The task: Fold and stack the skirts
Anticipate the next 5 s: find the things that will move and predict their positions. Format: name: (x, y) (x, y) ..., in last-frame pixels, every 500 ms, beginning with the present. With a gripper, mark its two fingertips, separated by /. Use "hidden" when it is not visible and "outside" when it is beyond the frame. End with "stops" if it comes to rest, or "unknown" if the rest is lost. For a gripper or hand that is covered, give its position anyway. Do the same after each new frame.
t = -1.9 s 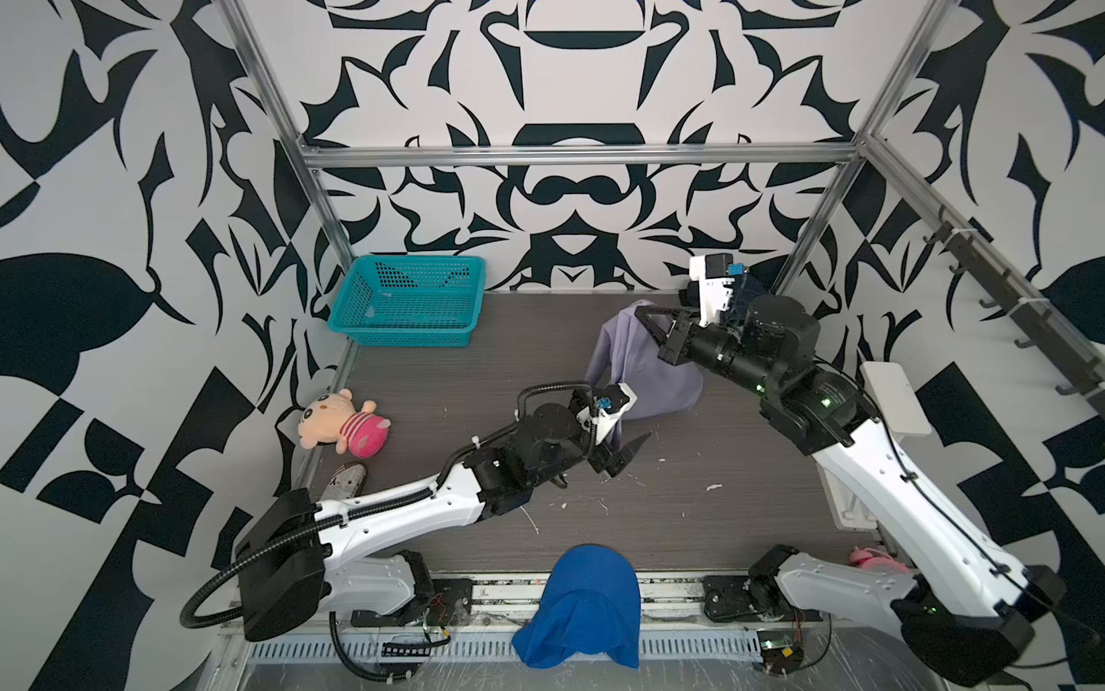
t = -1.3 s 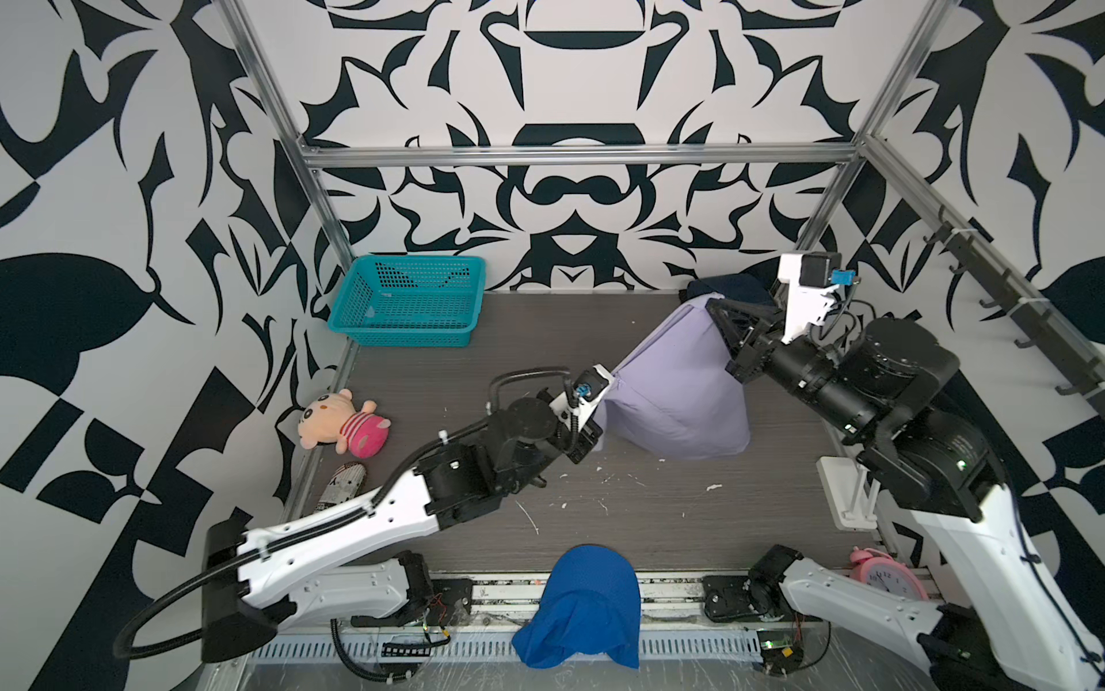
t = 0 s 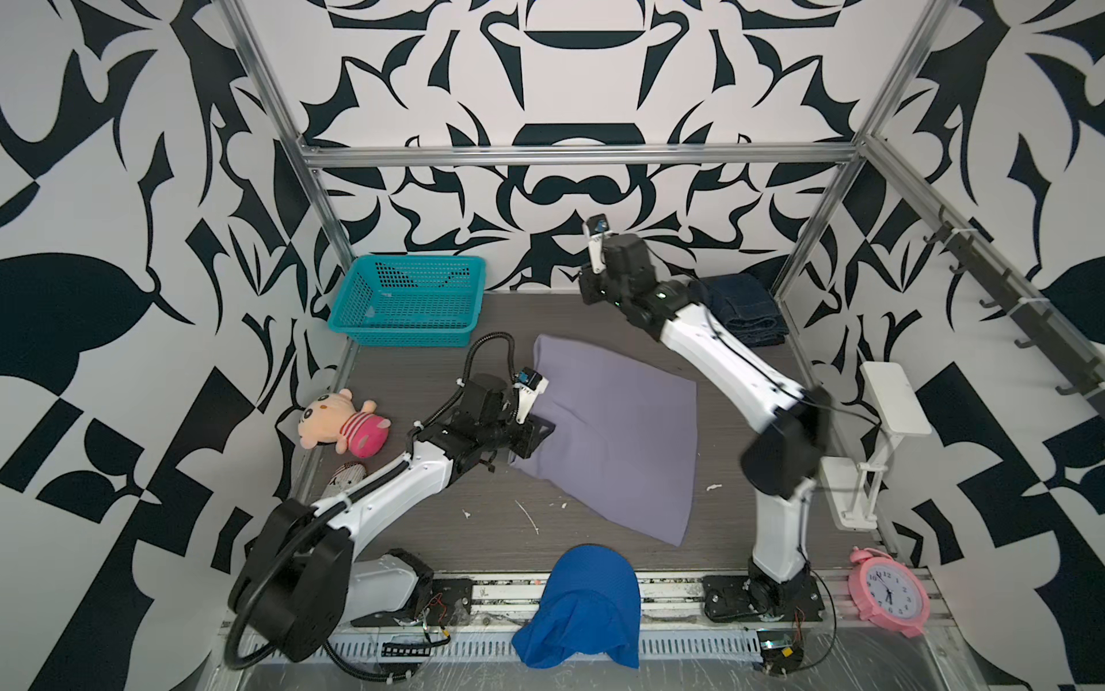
lavender skirt: (616, 434) (594, 439) (594, 439) (594, 439) (597, 429) (600, 417) (602, 413) (601, 411) (587, 401) stops
left gripper: (556, 428)/(551, 423) (528, 422)/(527, 411) (514, 420)/(516, 396) (533, 411)/(533, 390) (534, 405)/(535, 382) (531, 399)/(532, 373) (558, 424)/(558, 406) (552, 430)/(552, 412) (534, 418)/(534, 400) stops
right gripper: (582, 287)/(587, 302) (573, 313)/(580, 333) (680, 359)/(685, 380) (679, 390)/(680, 405) (657, 367)/(658, 380) (630, 332)/(632, 343) (668, 398)/(674, 413) (683, 443)/(683, 455) (667, 448)/(674, 458) (662, 443)/(674, 455) (647, 448)/(657, 457)

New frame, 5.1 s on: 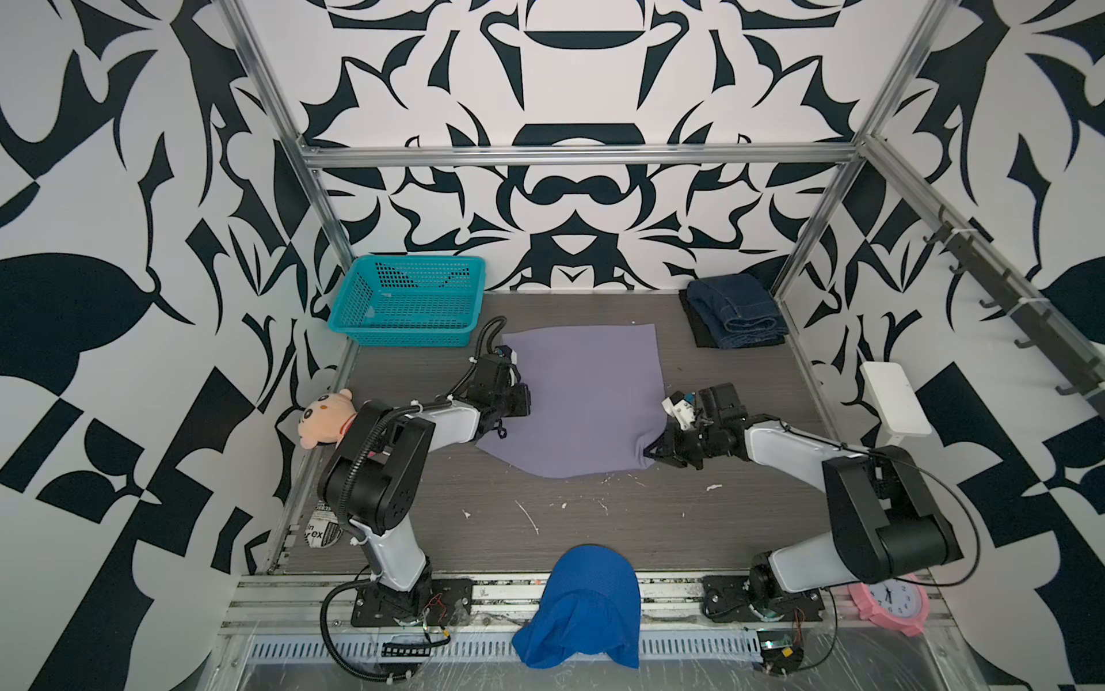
left gripper: (528, 411)/(528, 394) (527, 411)/(527, 394) (520, 410)/(522, 390) (514, 410)/(517, 386) (513, 458)/(511, 443) (516, 458)/(513, 445) (511, 456)/(507, 445) (504, 454)/(501, 444) (501, 456)/(497, 446) stops
right gripper: (644, 449)/(653, 458) (656, 397)/(663, 404) (658, 418)/(661, 429) (661, 438)/(660, 454) (674, 465)/(677, 483) (676, 478)/(677, 491) (675, 482)/(677, 493) (673, 484)/(677, 494) (663, 491)/(672, 498) (666, 487)/(673, 496) (672, 480)/(679, 487)

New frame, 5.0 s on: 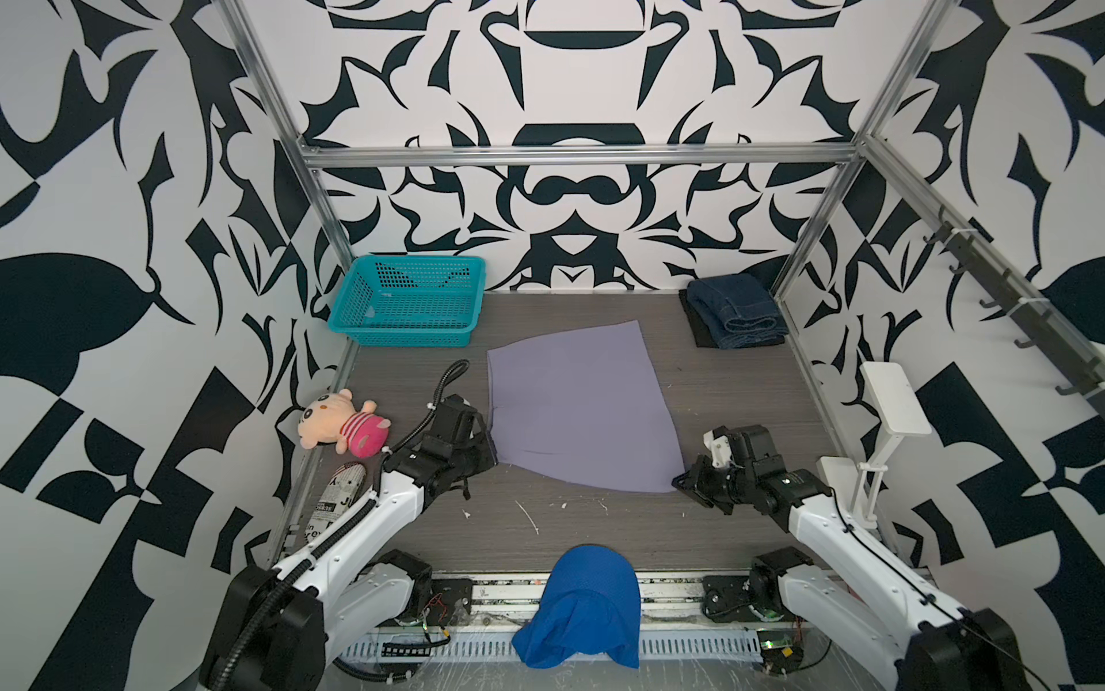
lavender skirt: (580, 408) (582, 411) (578, 385) (575, 377) stops
left gripper: (497, 460)/(494, 451) (495, 458)/(494, 449) (489, 399)/(487, 390) (485, 368)/(483, 359) (484, 361)/(482, 352) (483, 358)/(480, 351) (488, 358)/(484, 348) (478, 339)/(477, 326) (499, 371)/(495, 356) (499, 389)/(497, 377) (497, 381)/(497, 369)
right gripper: (672, 480)/(679, 487) (675, 458)/(680, 465) (665, 378)/(670, 385) (660, 342)/(665, 349) (655, 336)/(660, 343) (649, 331)/(654, 339) (636, 329)/(650, 339) (644, 292)/(658, 302) (615, 378)/(627, 389) (611, 396)/(623, 404) (609, 392)/(621, 400)

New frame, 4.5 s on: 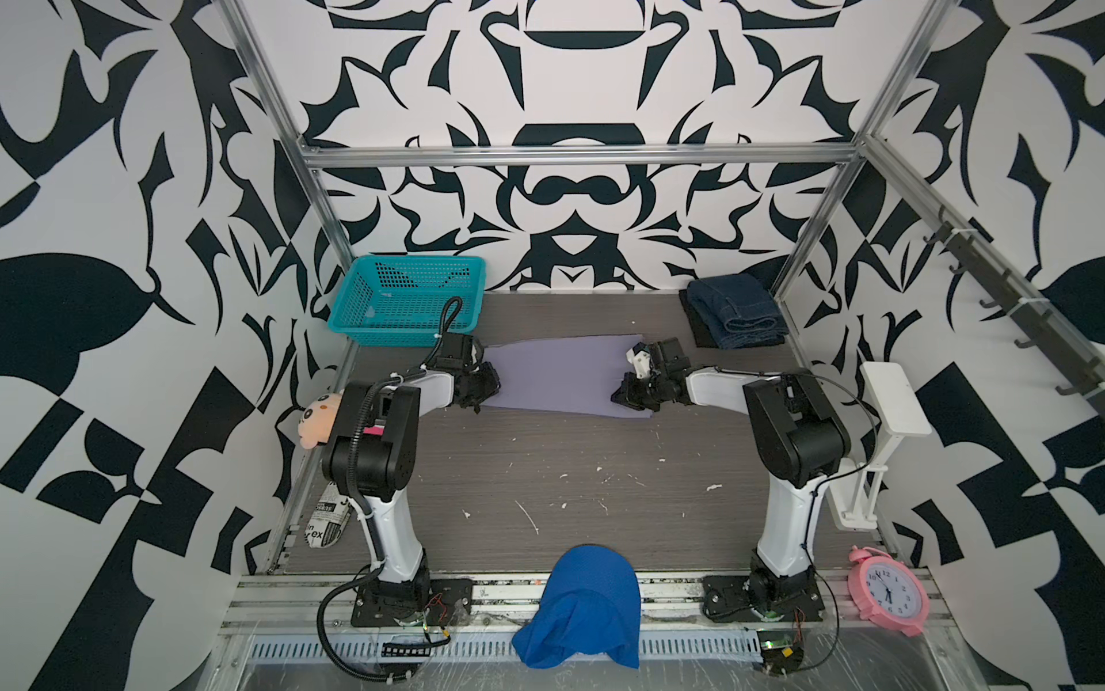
lavender skirt: (568, 377) (568, 377) (568, 377) (569, 377) (571, 379) (566, 385) (556, 394) (561, 396) (570, 397) (583, 395) (600, 391)
left gripper: (499, 389)/(497, 377) (497, 381)/(497, 369) (495, 374)/(497, 361) (493, 374)/(497, 361) (492, 384)/(496, 373) (491, 386)/(492, 376) (489, 381)/(486, 372) (519, 378)/(515, 371) (558, 376)/(553, 371) (583, 368)/(578, 365) (600, 370)/(595, 367)
right gripper: (611, 396)/(623, 404) (609, 392)/(621, 400) (607, 388)/(619, 396) (607, 384)/(618, 393) (609, 383)/(618, 391) (607, 385)/(613, 395) (602, 391)/(604, 403) (602, 389)/(607, 400) (604, 385)/(613, 396) (624, 368)/(636, 379) (622, 382)/(633, 390)

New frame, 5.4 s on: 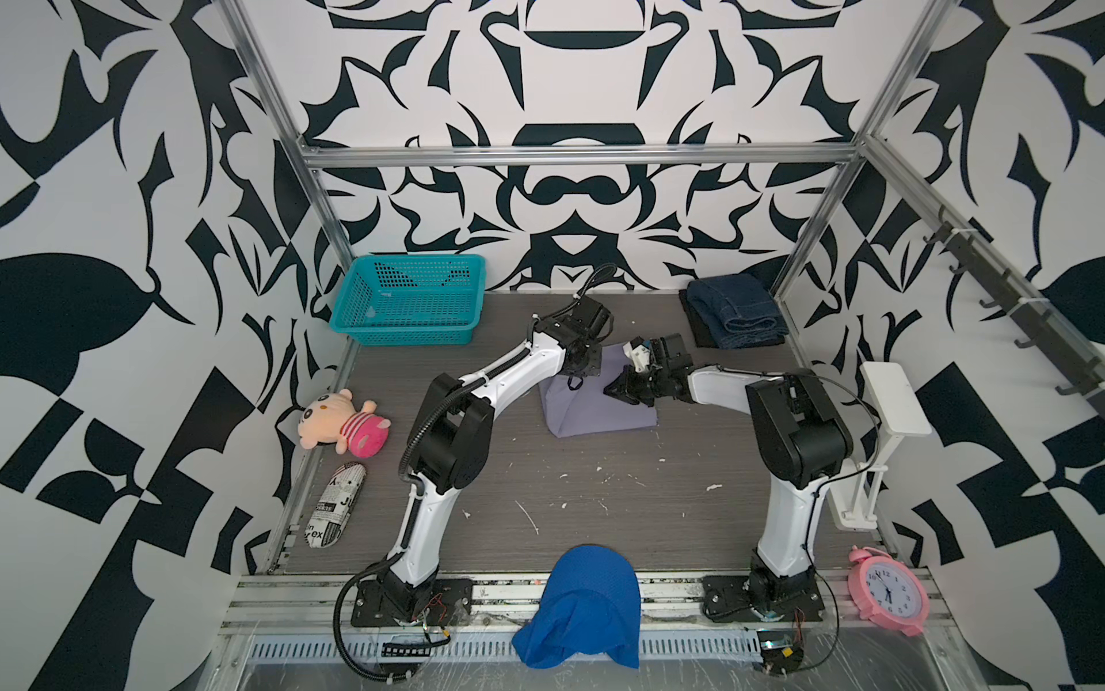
left gripper: (597, 371)/(592, 368) (598, 370)/(593, 367) (608, 363)/(603, 359) (631, 356)/(626, 352) (643, 359)/(640, 348) (651, 362)/(649, 347) (636, 366)/(636, 353) (608, 370)/(608, 356) (599, 362)/(601, 347) (591, 354)/(593, 339) (583, 358)/(585, 343)
right gripper: (604, 389)/(615, 397) (603, 377)/(615, 386) (606, 380)/(616, 389) (612, 376)/(622, 385) (641, 354)/(653, 365) (667, 338)/(679, 350) (676, 347)/(688, 357) (667, 361)/(681, 371) (645, 376)/(658, 386) (623, 392)/(635, 401) (610, 407)/(622, 415)

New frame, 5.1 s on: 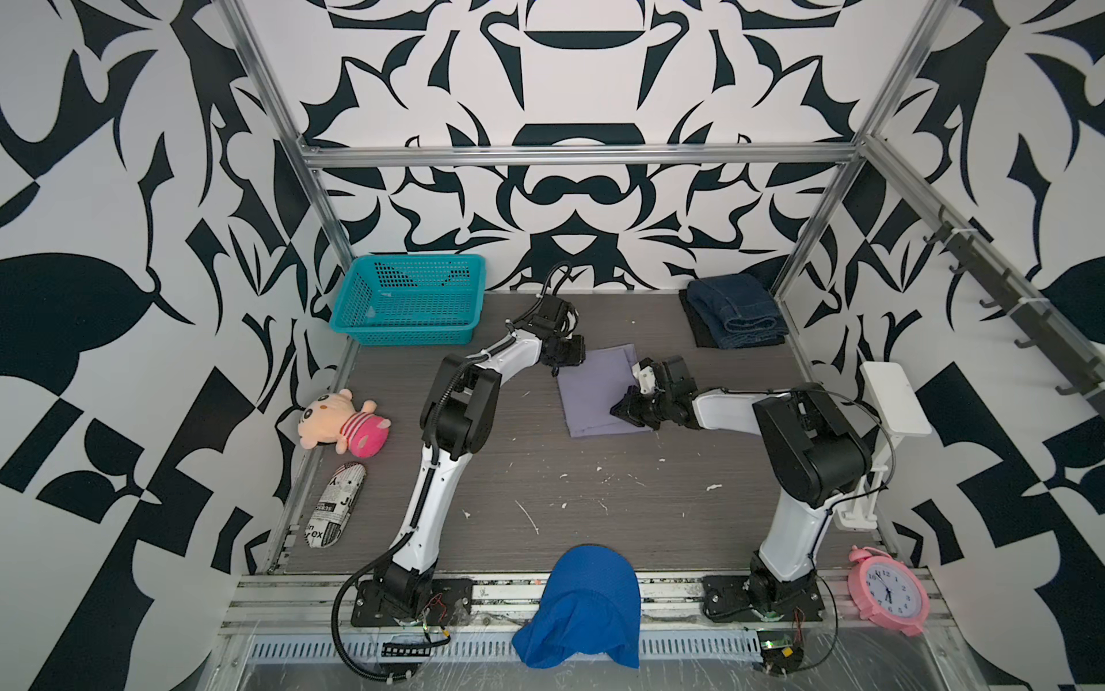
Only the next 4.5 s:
lavender skirt: (604, 390) (584, 389) (585, 382) (584, 381) (580, 379) (577, 378) (576, 378) (574, 377) (564, 378) (561, 378)
left gripper: (582, 363)/(584, 347) (547, 382)/(547, 368) (546, 408)/(544, 392) (564, 359)/(564, 344) (549, 363)/(548, 349) (542, 365)/(540, 351) (557, 381)/(557, 366) stops
right gripper: (610, 409)/(622, 418) (601, 392)/(610, 401) (608, 356)/(616, 365) (604, 354)/(616, 363) (607, 367)/(617, 375) (612, 363)/(621, 373) (612, 362)/(621, 372) (601, 364)/(610, 374) (591, 365)/(599, 375) (585, 371)/(593, 380)

